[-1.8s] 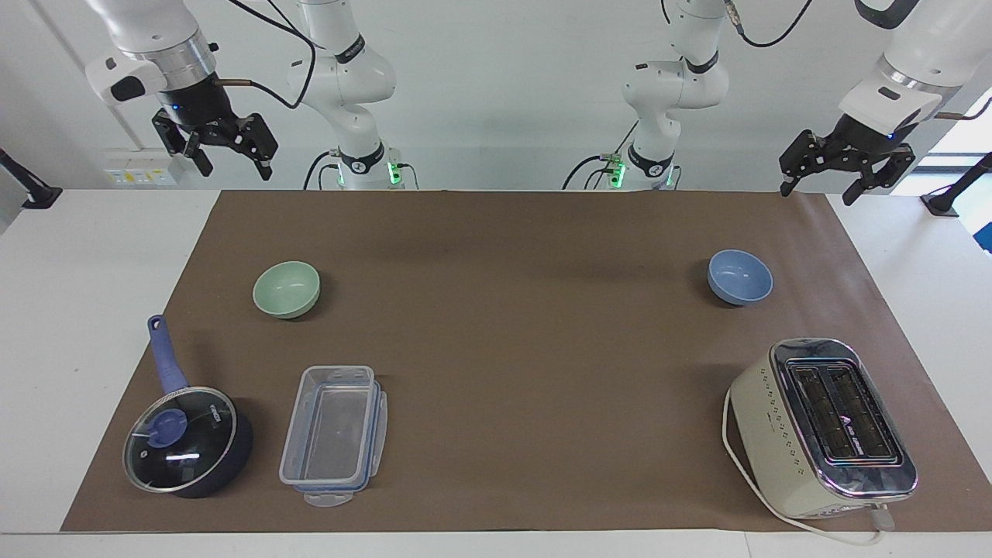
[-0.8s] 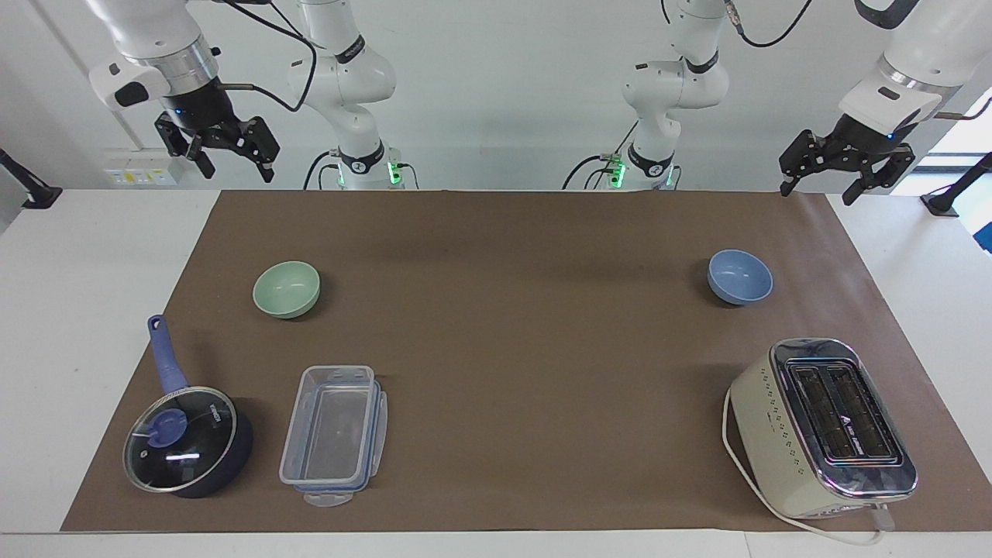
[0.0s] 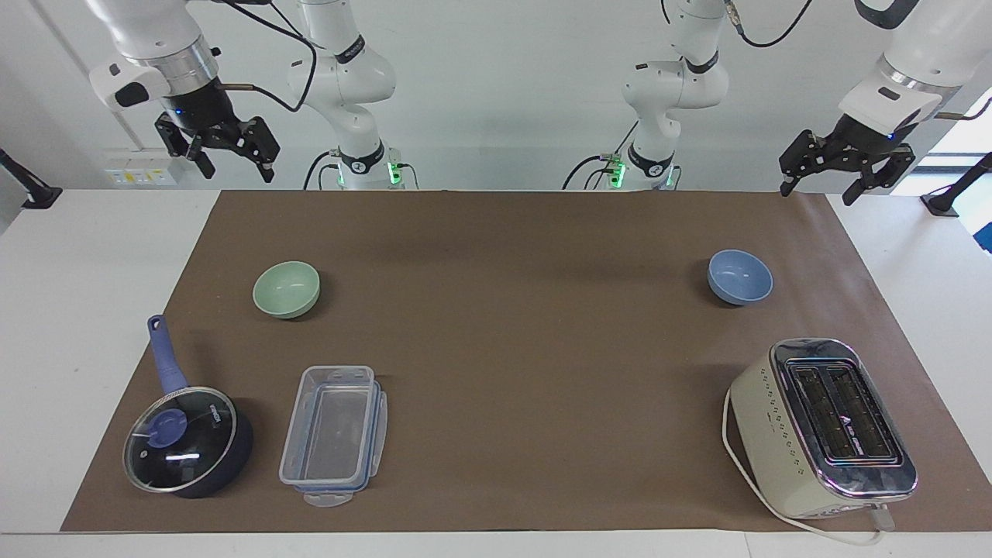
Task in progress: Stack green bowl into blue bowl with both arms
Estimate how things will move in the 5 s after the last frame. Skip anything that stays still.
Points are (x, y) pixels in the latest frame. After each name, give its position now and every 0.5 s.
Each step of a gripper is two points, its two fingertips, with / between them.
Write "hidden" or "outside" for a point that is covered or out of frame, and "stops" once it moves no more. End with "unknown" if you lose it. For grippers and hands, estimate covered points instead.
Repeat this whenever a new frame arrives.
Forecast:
blue bowl: (739, 277) (739, 277) (739, 277) (739, 277) (739, 277) (739, 277) (739, 277) (739, 277) (739, 277) (736, 272) (671, 262)
robot's left gripper: (788, 193)/(846, 200) (788, 193)/(846, 200) (788, 193)/(846, 200) (788, 193)/(846, 200) (788, 193)/(846, 200) (790, 190)/(847, 197) (810, 218)/(858, 225) (770, 257)/(811, 264) (751, 280)/(781, 285) (761, 283)/(763, 283) (713, 267)/(714, 268)

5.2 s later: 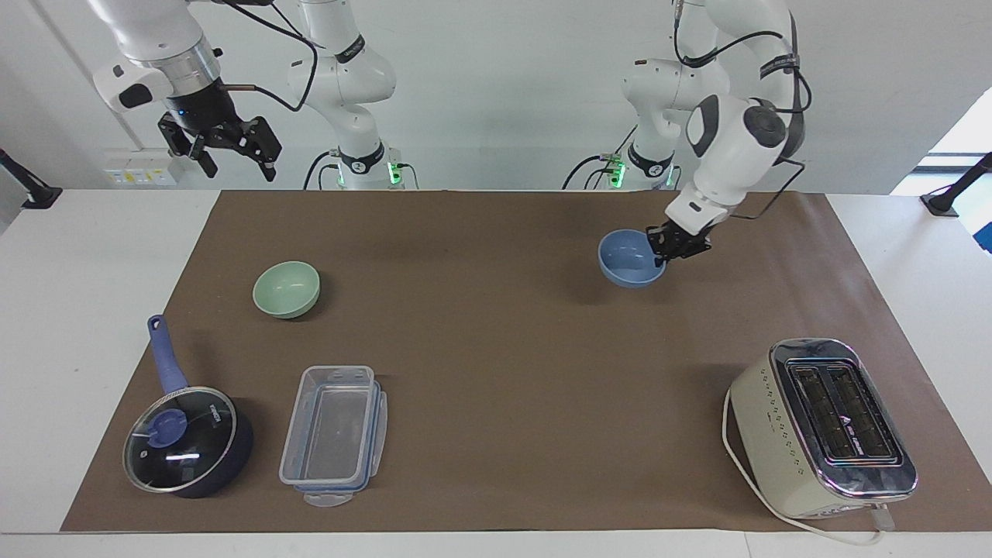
blue bowl: (631, 259) (525, 276) (504, 279) stops
robot's left gripper: (658, 266)/(660, 266) (552, 279)/(554, 279) (525, 280)/(527, 281) (515, 279)/(543, 280) (588, 281)/(632, 285) (713, 231)/(768, 237) (759, 194)/(818, 200) (753, 186)/(810, 193) stops
robot's right gripper: (216, 174)/(270, 177) (215, 173)/(270, 177) (215, 173)/(270, 177) (216, 174)/(270, 177) (212, 176)/(266, 180) (211, 219)/(260, 221) (225, 268)/(270, 266) (242, 290)/(284, 288) (244, 294)/(277, 293) (255, 296)/(257, 296) (244, 278)/(246, 278)

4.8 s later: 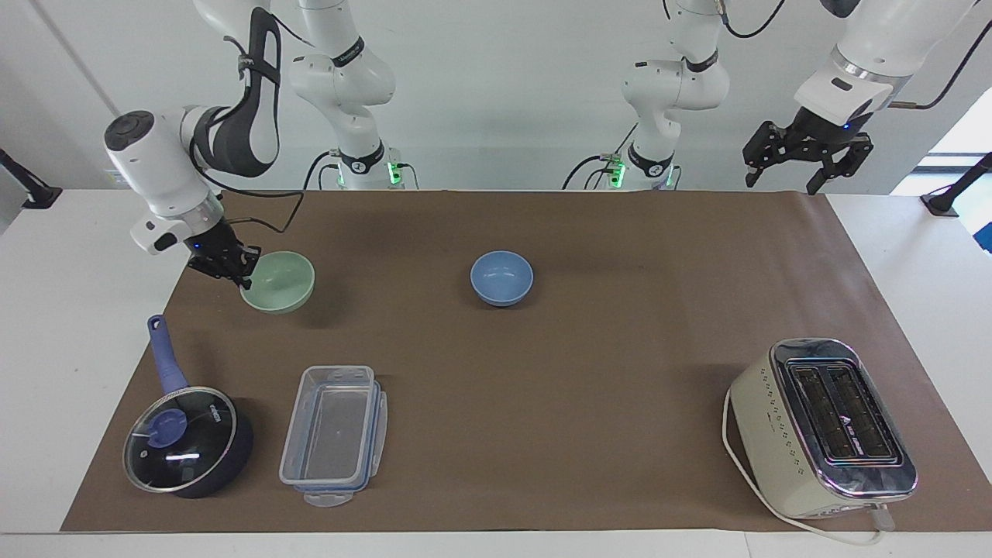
green bowl: (277, 282) (324, 266) (400, 259) (470, 261) (496, 263) (502, 264) (504, 265) (507, 265) (505, 265) (505, 270) (502, 273)
robot's right gripper: (245, 287)/(248, 287) (272, 268)/(274, 267) (355, 266)/(357, 265) (446, 268)/(448, 268) (469, 269)/(471, 269) (470, 273)/(472, 272) (473, 272)/(474, 271) (475, 272)/(477, 271) (474, 272)/(476, 272) (475, 278)/(477, 277) (466, 280)/(487, 276)

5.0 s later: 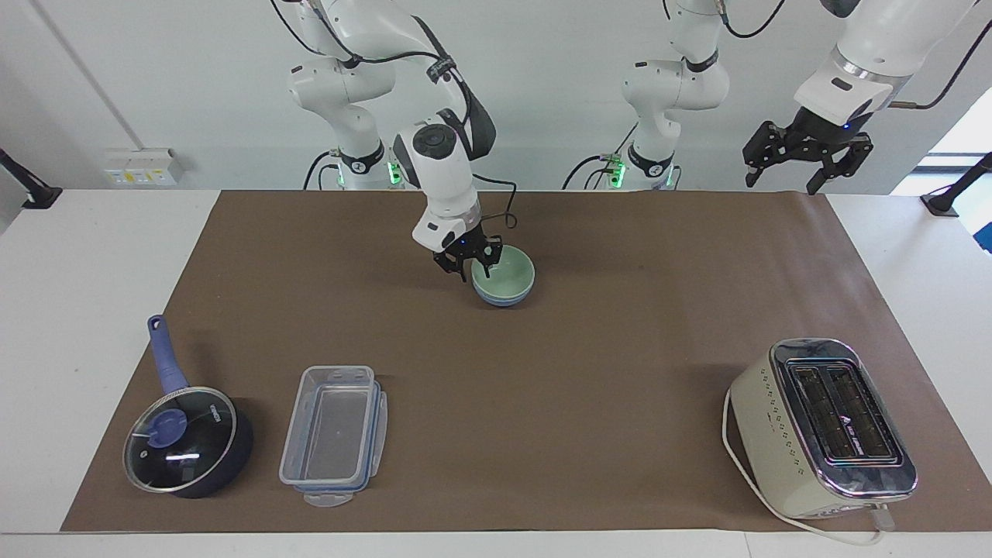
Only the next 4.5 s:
robot's right gripper: (466, 280)/(486, 276) (426, 264)/(470, 258) (363, 244)/(411, 244) (328, 214)/(380, 216) (273, 179)/(326, 185) (226, 163)/(279, 170) (226, 178)/(280, 185) (220, 174)/(274, 180) stops

